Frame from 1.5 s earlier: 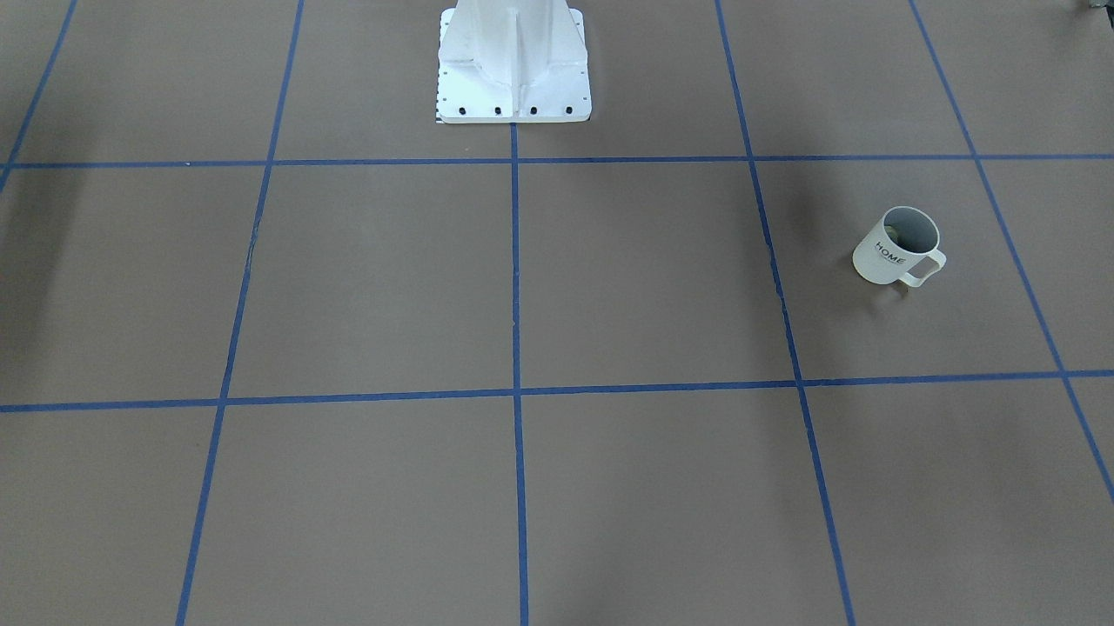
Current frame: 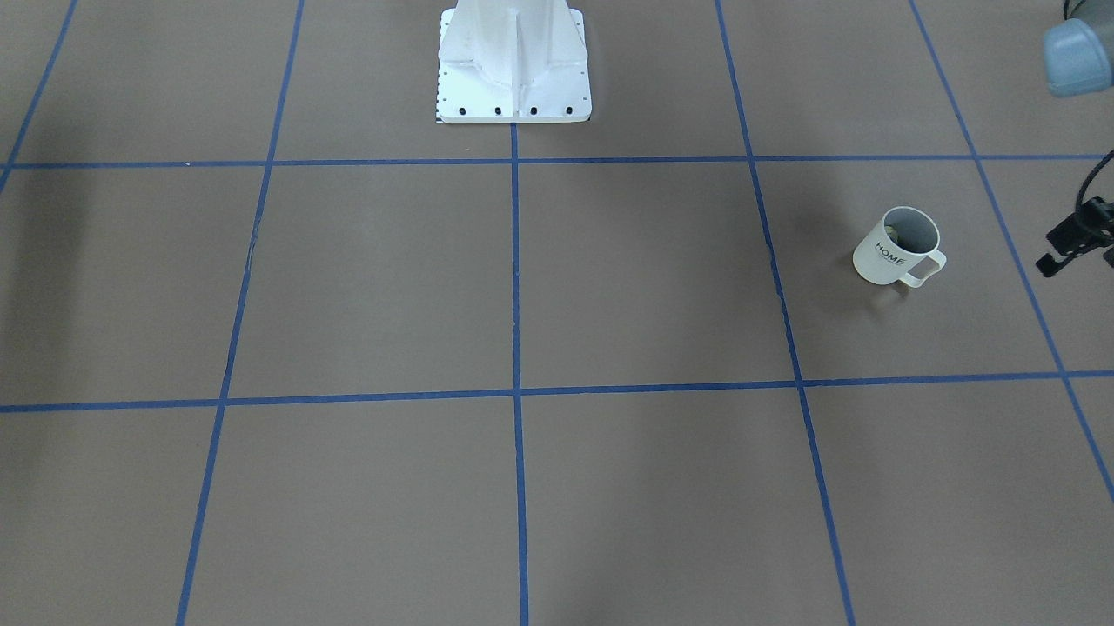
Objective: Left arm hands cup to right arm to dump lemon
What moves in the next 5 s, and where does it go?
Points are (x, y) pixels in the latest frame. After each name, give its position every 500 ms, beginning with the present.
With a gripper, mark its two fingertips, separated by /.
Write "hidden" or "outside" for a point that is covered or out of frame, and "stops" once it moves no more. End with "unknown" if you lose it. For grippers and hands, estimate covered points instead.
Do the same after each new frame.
white mug: (896, 247) (896, 247) (896, 247) (896, 248) (895, 249) (893, 250) (896, 260) (884, 289) (829, 335) (730, 342) (654, 332)
yellow-green lemon: (893, 237) (893, 237) (893, 237) (894, 238) (895, 242) (896, 246) (903, 257) (893, 288) (837, 334) (738, 343) (663, 334)
robot's left gripper: (1105, 265)/(1043, 272) (1010, 232)/(963, 249) (979, 215)/(936, 233) (956, 212)/(915, 229) (940, 225)/(909, 237) (926, 237)/(912, 242) (919, 234)/(918, 235) (916, 271)/(915, 272) (862, 328)/(860, 329) (762, 344)/(760, 346) (664, 297)/(662, 298)
robot's right gripper: outside outside outside (3, 284)/outside (4, 284)/outside (5, 284)/outside (37, 289)/outside (135, 328)/(42, 371) (342, 328)/(263, 365) (472, 272)/(405, 311) (520, 234)/(458, 275)

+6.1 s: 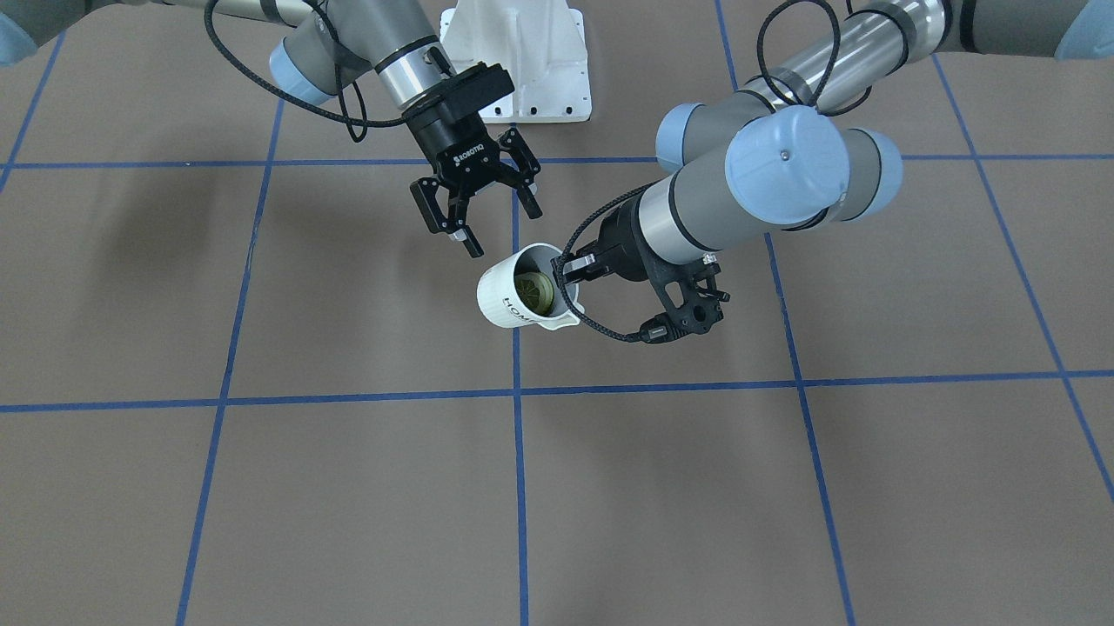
white mug: (526, 289) (524, 282) (523, 275) (521, 266) (519, 258) (514, 247) (504, 238) (493, 244) (481, 250) (450, 255) (302, 251)
yellow-green lemon: (534, 292) (532, 285) (530, 278) (528, 270) (526, 261) (521, 250) (511, 241) (499, 249) (487, 257) (477, 264) hidden
robot's left gripper: (561, 279)/(558, 280) (560, 272)/(557, 273) (558, 266)/(555, 267) (558, 261)/(555, 261) (558, 252)/(556, 253) (546, 237)/(543, 238) (541, 228)/(537, 229) (559, 217)/(523, 223) (584, 211)/(524, 221) (641, 255)/(584, 269) (664, 270)/(608, 284)
robot's right gripper: (536, 219)/(482, 255) (533, 225)/(479, 260) (531, 229)/(477, 263) (531, 229)/(477, 263) (531, 229)/(477, 263) (531, 229)/(477, 264) (531, 230)/(476, 264) (530, 234)/(481, 265) (529, 235)/(479, 265) (483, 244)/(422, 274) (343, 264)/(273, 289)

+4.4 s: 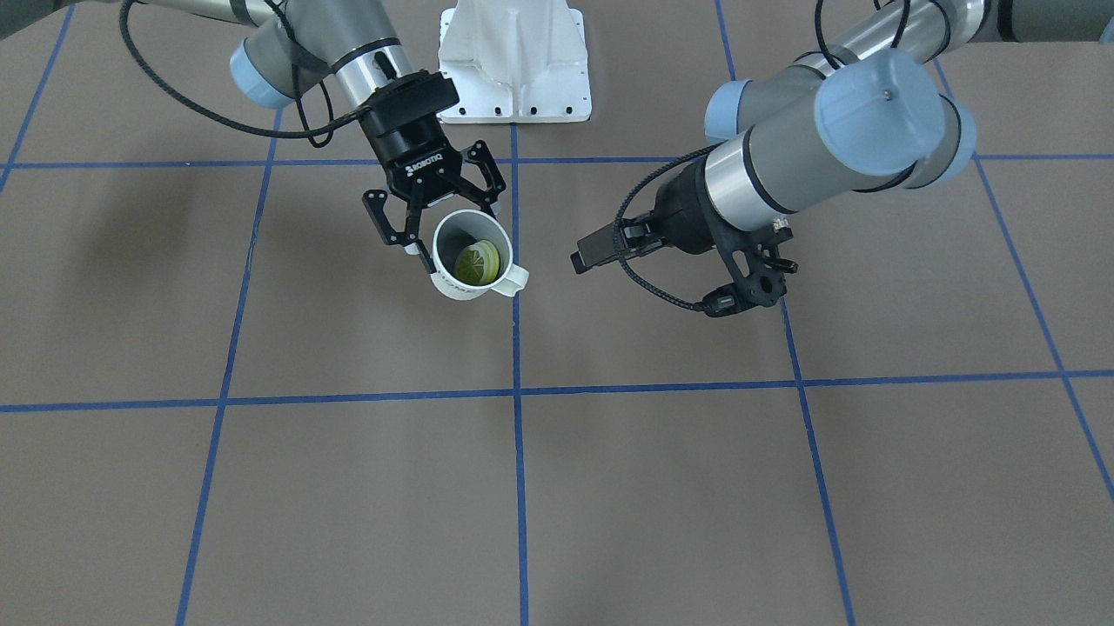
white mug: (472, 256) (324, 252) (176, 248) (63, 245) hidden hidden hidden hidden hidden hidden hidden
robot's left gripper: (632, 250)/(575, 263) (662, 268)/(607, 282) (672, 284)/(617, 300) (671, 287)/(617, 303) (661, 283)/(606, 298) (655, 283)/(599, 297) (652, 285)/(596, 298) (653, 287)/(596, 301) (654, 292)/(596, 303) (650, 294)/(592, 304) (641, 295)/(580, 303)
robot's right gripper: (497, 241)/(439, 272) (365, 264)/(295, 289) (204, 244)/(139, 269) (58, 234)/(10, 259) outside outside outside outside outside outside outside

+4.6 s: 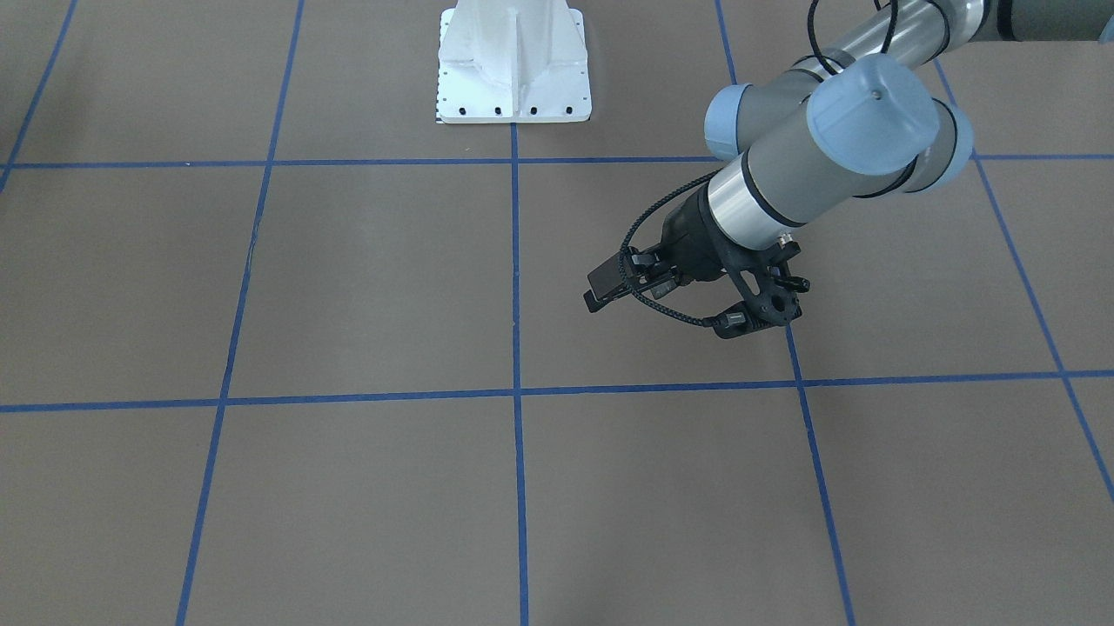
robot's left gripper: (649, 294)/(590, 304) (640, 296)/(579, 304) (637, 299)/(574, 307) (635, 302)/(572, 310) (635, 304)/(572, 312) (635, 305)/(572, 313) (636, 307)/(573, 316) (637, 310)/(575, 319) (641, 312)/(579, 321) (654, 321)/(592, 332) (664, 331)/(603, 344)

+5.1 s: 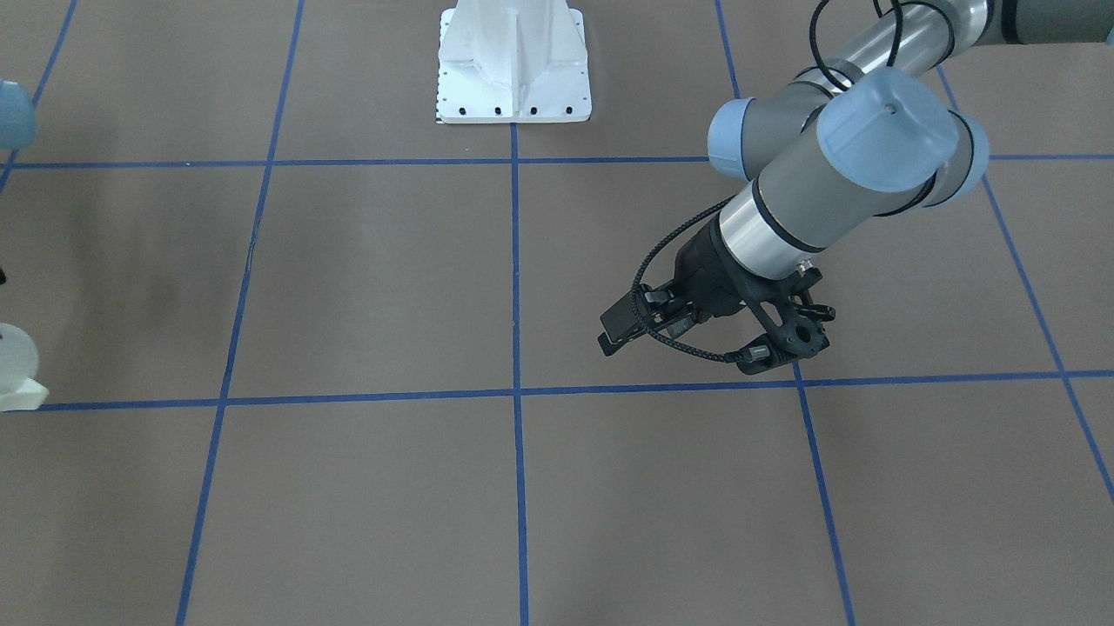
white mug: (5, 365) (140, 345) (275, 324) (410, 303) (426, 299) (437, 294) (444, 290) (448, 286) stops
robot's left gripper: (666, 333)/(605, 347) (664, 333)/(603, 346) (647, 326)/(584, 336) (631, 319)/(566, 327) (587, 298)/(518, 299) (542, 276)/(474, 273) (530, 280)/(470, 278) (514, 292)/(465, 292) (510, 295)/(471, 295) stops
robot's right gripper: outside (217, 372)/(129, 388) (389, 326)/(311, 332) (448, 299)/(377, 301) (473, 287)/(405, 288) (475, 289)/(408, 289) (480, 284)/(415, 285) (487, 276)/(423, 277) stops

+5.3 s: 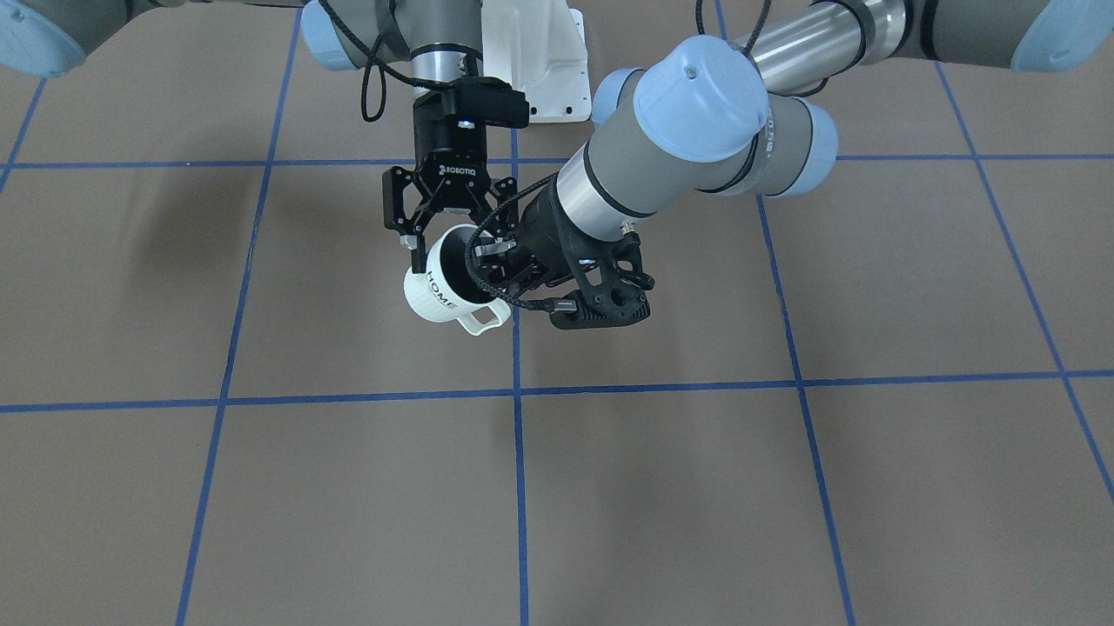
white mug: (453, 278) (452, 279) (451, 280) (452, 279) (454, 278) (457, 277) (477, 298) (497, 319) (569, 376) (686, 465) (807, 428)
robot's left gripper: (506, 295)/(481, 295) (508, 297)/(489, 298) (508, 296)/(487, 296) (505, 292)/(484, 292) (500, 284)/(485, 284) (500, 274)/(496, 274) (504, 273)/(501, 273) (531, 298)/(528, 298) (590, 358)/(587, 359) (722, 452)/(719, 453) (844, 431)/(841, 432)
robot's right gripper: (488, 274)/(424, 275) (487, 274)/(422, 275) (486, 275)/(421, 276) (486, 275)/(421, 276) (486, 275)/(422, 276) (488, 274)/(421, 275) (487, 273)/(414, 274) (487, 273)/(414, 273) (495, 259)/(421, 262) (498, 255)/(420, 271) (415, 280)/(336, 309)

